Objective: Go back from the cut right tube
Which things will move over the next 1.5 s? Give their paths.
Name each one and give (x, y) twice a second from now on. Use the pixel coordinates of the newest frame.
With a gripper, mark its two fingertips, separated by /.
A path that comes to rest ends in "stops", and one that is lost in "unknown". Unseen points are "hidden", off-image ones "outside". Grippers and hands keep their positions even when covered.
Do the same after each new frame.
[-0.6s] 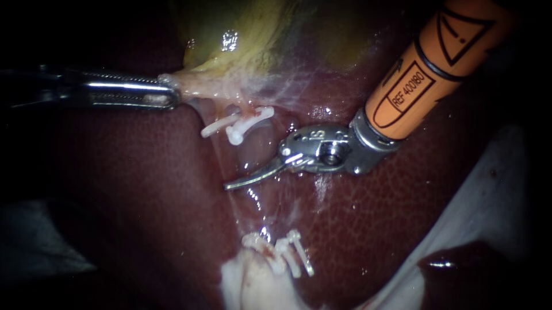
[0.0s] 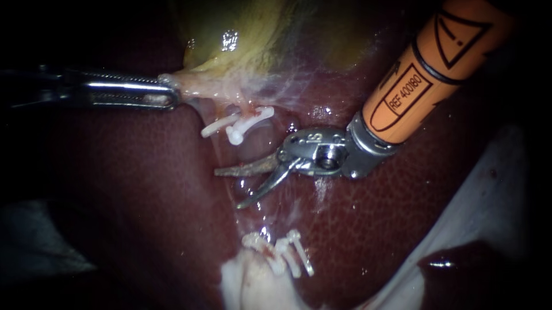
gallbladder with clipped tubes: (259, 52) (259, 52) (263, 52) (271, 53)
left gripper: (177, 86)/(177, 102) (177, 86)/(177, 102) (193, 94)/(192, 109) (219, 107)/(217, 121)
right gripper (scissors): (215, 172)/(237, 208) (282, 156)/(289, 200) (322, 148)/(322, 195) (343, 146)/(342, 193)

